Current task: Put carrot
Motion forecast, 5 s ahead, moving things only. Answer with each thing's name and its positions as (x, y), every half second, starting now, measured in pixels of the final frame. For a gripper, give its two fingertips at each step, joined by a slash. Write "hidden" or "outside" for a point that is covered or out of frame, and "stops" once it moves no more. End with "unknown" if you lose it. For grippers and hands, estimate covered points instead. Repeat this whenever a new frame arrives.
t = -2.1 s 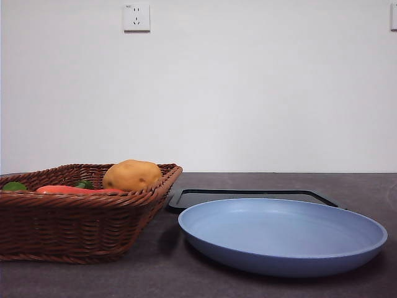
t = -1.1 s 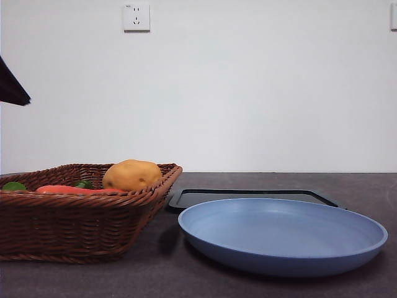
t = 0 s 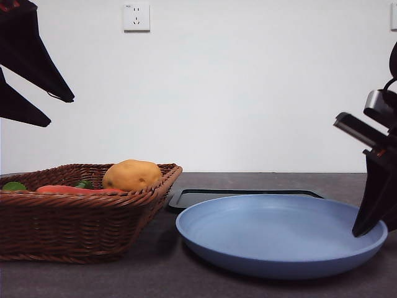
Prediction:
blue plate: (282, 235) (300, 183) (300, 149) (302, 149) (304, 150) (296, 158) (296, 167) (289, 180) (270, 185) (256, 190) (254, 191)
carrot with green leaves: (66, 195) (66, 195) (66, 195) (66, 196) (91, 101) (233, 50) (272, 143) (273, 167) (259, 177) (248, 183) (247, 184)
left gripper: (73, 99)/(49, 123) (79, 98)/(48, 109) (108, 181)/(81, 177) (99, 206)/(90, 198) (123, 108)/(109, 101) (259, 63)/(241, 55) (300, 108)/(273, 109) (292, 64)/(262, 81) outside outside outside
right gripper: (355, 235)/(366, 242) (382, 176)/(392, 185) (385, 147)/(394, 156) (386, 146)/(396, 156) (388, 148)/(396, 158) (383, 159)/(393, 169) (385, 167)/(395, 176) (366, 179)/(375, 186) (324, 182)/(337, 189) (296, 185)/(316, 196) (340, 120)/(353, 125)

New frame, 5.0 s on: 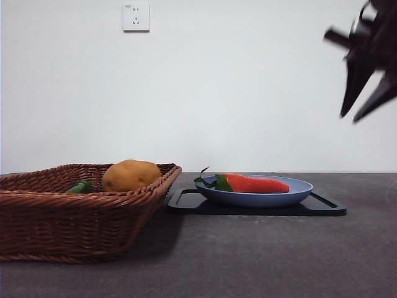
left gripper: outside (94, 44)/(76, 28) (22, 40)/(3, 55) (5, 51)/(0, 71) outside outside outside outside outside outside outside
right gripper: (342, 117)/(355, 122) (366, 13)/(381, 4) (352, 57)/(364, 58) (355, 106)/(362, 110) (355, 107)/(362, 111) (355, 107)/(362, 111) (364, 100)/(370, 104) (373, 93)/(379, 97) outside outside outside

